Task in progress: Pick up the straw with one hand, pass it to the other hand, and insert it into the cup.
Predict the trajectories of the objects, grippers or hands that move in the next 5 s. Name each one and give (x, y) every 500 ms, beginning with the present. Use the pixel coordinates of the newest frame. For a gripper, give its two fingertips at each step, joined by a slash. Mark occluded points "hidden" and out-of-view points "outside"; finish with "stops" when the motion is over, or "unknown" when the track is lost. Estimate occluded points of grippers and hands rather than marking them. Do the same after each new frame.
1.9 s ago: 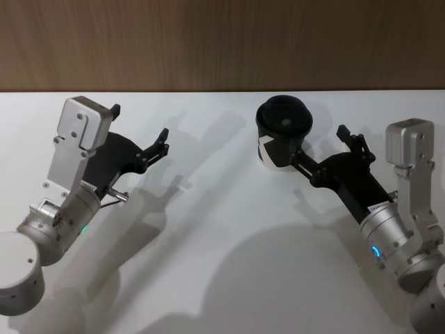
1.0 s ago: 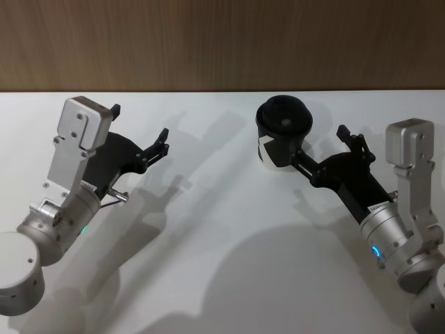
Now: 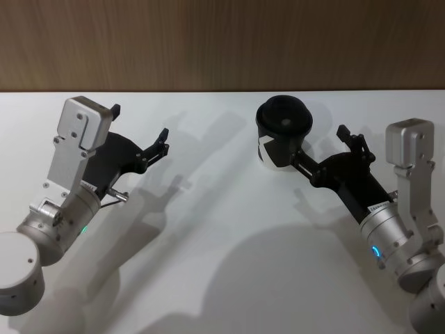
robot's right gripper: (295, 141)/(341, 128) (297, 142)/(344, 130) (312, 153)/(359, 142) (322, 167)/(369, 157) (329, 182)/(375, 173) (334, 188)/(379, 178) (337, 189)/(382, 180) (337, 192)/(381, 182) (335, 191)/(377, 183) (344, 189)/(366, 185) (354, 189)/(358, 188)

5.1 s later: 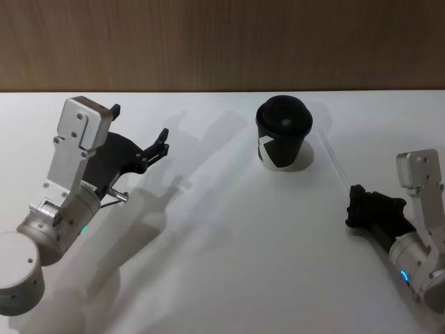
white straw: (343, 175) (343, 175) (344, 171) (360, 142) (373, 103) (342, 91) (311, 78) (286, 71) (271, 71) (269, 71) (267, 71)
robot's left gripper: (118, 107)/(164, 131) (118, 107)/(164, 131) (118, 107)/(164, 131) (118, 107)/(164, 131) (118, 107)/(164, 131) (118, 107)/(164, 131) (118, 107)/(164, 131) (118, 107)/(164, 131) (118, 107)/(164, 131) (119, 106)/(165, 131) (129, 95)/(174, 118)
robot's right gripper: (355, 189)/(357, 189) (355, 189)/(357, 189) (358, 183)/(360, 183) (371, 163)/(373, 163) (386, 130)/(388, 129) (371, 107)/(373, 106) (339, 103)/(341, 101) (312, 103)/(314, 102) (303, 104)/(305, 102) stops

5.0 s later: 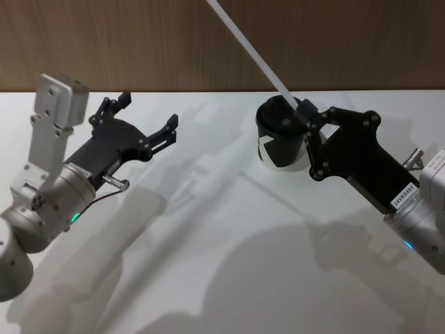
robot's left gripper: (129, 94)/(175, 117) (148, 77)/(190, 97) (179, 56)/(217, 75) (201, 44)/(237, 62) (223, 39)/(257, 53) (239, 36)/(271, 44) (248, 34)/(281, 38) (253, 32)/(283, 34) (261, 32)/(276, 33) (263, 34)/(266, 35) (263, 35)/(265, 35)

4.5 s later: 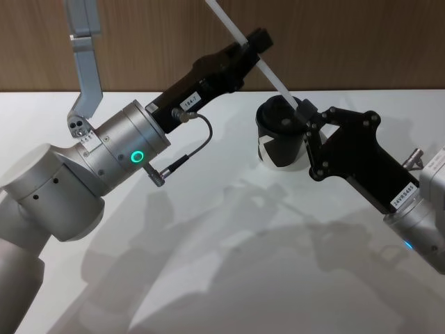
white straw: (266, 71) (265, 71) (263, 70) (257, 70) (250, 57) (261, 40) (274, 33) (280, 41) (285, 48) (284, 51) (282, 54)
robot's left gripper: (263, 34)/(266, 34) (263, 35)/(265, 35) (263, 35)/(264, 35) (260, 36)/(261, 36) (255, 30)/(257, 30) (272, 11)/(274, 12) (288, 8)/(289, 9) (295, 19)/(297, 21) (298, 26)/(300, 28) (297, 31)/(298, 32) (294, 32)/(296, 34)
robot's right gripper: (300, 105)/(302, 103) (300, 105)/(302, 103) (291, 108)/(305, 94) (278, 119)/(316, 82) (273, 126)/(323, 77) stops

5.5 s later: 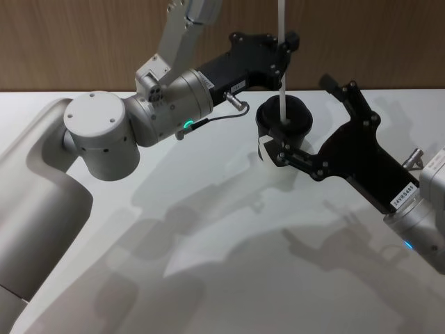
white straw: (282, 58) (282, 64) (284, 65) (283, 92) (283, 114) stops
black lidded cup: (284, 132) (282, 133) (282, 133) (282, 133) (282, 133) (283, 132) (289, 130) (293, 131) stops
robot's left gripper: (294, 37)/(296, 38) (295, 45)/(296, 46) (295, 45)/(298, 47) (290, 37)/(309, 53) (279, 31)/(315, 61) (256, 41)/(294, 71) (240, 45)/(279, 75) (240, 35)/(280, 63) (246, 28)/(286, 56) (246, 37)/(286, 66) (246, 41)/(285, 69)
robot's right gripper: (273, 126)/(323, 77) (273, 126)/(323, 77) (273, 126)/(323, 77) (273, 126)/(323, 77) (273, 126)/(323, 77) (280, 100)/(333, 54) (296, 53)/(354, 17) (295, 45)/(352, 16) (292, 57)/(348, 30) (285, 65)/(339, 34) (282, 68)/(336, 36)

